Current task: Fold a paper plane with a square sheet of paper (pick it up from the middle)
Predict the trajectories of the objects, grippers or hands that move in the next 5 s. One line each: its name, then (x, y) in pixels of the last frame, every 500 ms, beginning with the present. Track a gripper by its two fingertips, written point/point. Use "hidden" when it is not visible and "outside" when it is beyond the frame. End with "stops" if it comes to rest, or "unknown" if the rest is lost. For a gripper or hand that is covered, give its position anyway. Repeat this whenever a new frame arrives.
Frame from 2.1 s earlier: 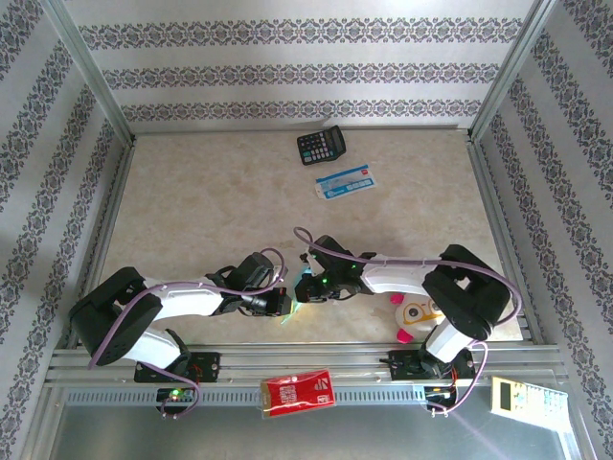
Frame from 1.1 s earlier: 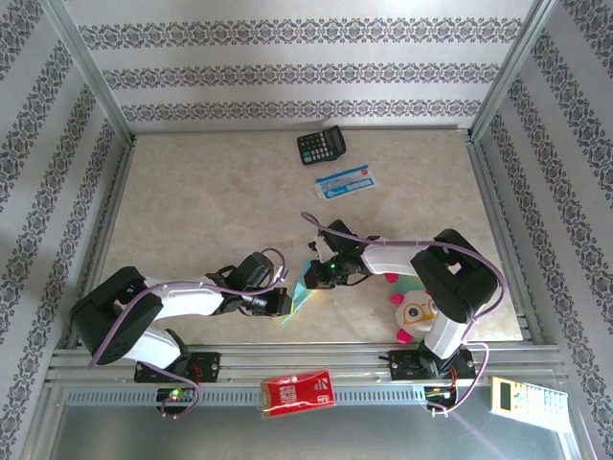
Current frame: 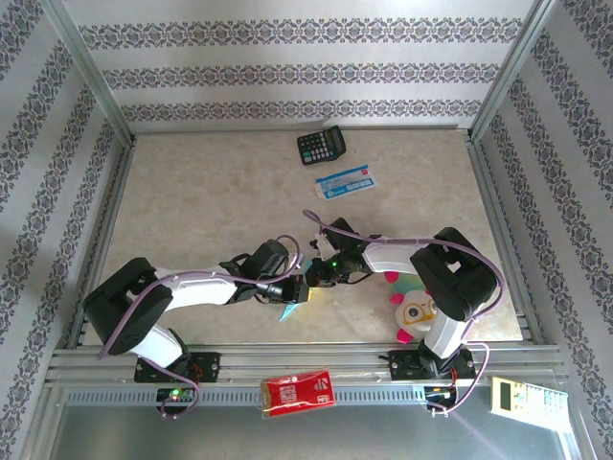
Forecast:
robot's left gripper: (309, 297)/(310, 297) (307, 304)/(307, 304) (298, 310)/(299, 310) (282, 321)/(283, 321) (302, 301)/(303, 301) (299, 306)/(300, 306) stops
robot's right gripper: (308, 284)/(308, 285) (308, 285)/(308, 285) (308, 285)/(309, 285) (309, 284)/(309, 284) (309, 284)/(309, 284) (308, 283)/(309, 283) (302, 284)/(304, 284) (309, 284)/(310, 284) (317, 274)/(318, 274) (329, 261)/(330, 261) (335, 247)/(338, 248)

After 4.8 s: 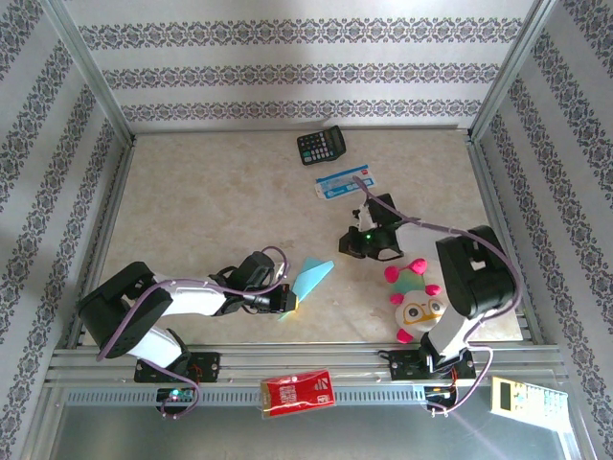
light blue paper plane: (307, 282) (306, 281) (304, 283) (308, 285) (312, 285) (314, 280) (314, 278) (313, 279) (313, 278) (315, 275) (302, 261)
robot's left gripper: (297, 306)/(297, 306) (277, 271)/(287, 269) (258, 276)/(269, 272) (258, 277)/(269, 273) (261, 281)/(272, 277) (291, 274)/(303, 272) (295, 266)/(306, 266) (311, 271)/(318, 272) (312, 274)/(320, 275) (318, 268)/(324, 269) (303, 254)/(304, 254)
robot's right gripper: (338, 250)/(339, 251) (322, 265)/(333, 265) (294, 278)/(322, 279) (312, 279)/(329, 281) (331, 286)/(335, 287) (329, 281)/(330, 281) (326, 278)/(328, 278) (325, 278)/(326, 278) (326, 277)/(327, 277) (327, 276)/(329, 277) (330, 260)/(338, 263)

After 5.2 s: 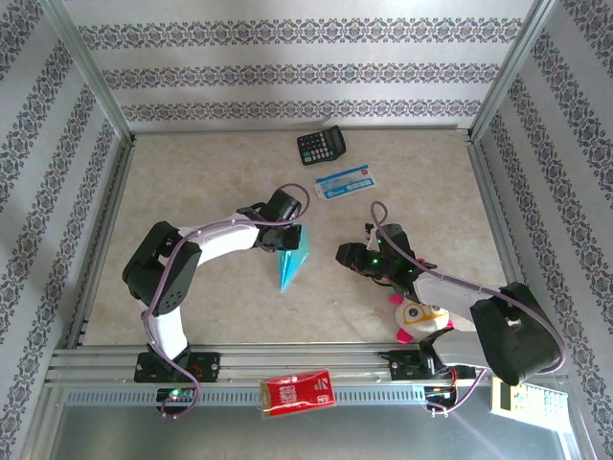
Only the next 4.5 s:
light blue paper plane: (292, 253) (290, 243) (291, 243) (287, 244) (284, 244) stops
robot's left gripper: (292, 243)/(292, 243) (290, 238)/(294, 239) (287, 239)/(297, 239) (282, 237)/(297, 239) (279, 237)/(295, 239) (278, 228)/(296, 230) (252, 210)/(275, 211) (161, 213)/(196, 205) (168, 222)/(200, 216) (177, 219)/(209, 217)
robot's right gripper: (336, 253)/(344, 258) (343, 258)/(351, 262) (345, 261)/(352, 266) (345, 261)/(352, 266) (344, 257)/(352, 261) (344, 251)/(352, 255) (353, 218)/(369, 220) (426, 200)/(462, 209) (414, 207)/(447, 214) (403, 212)/(435, 216)

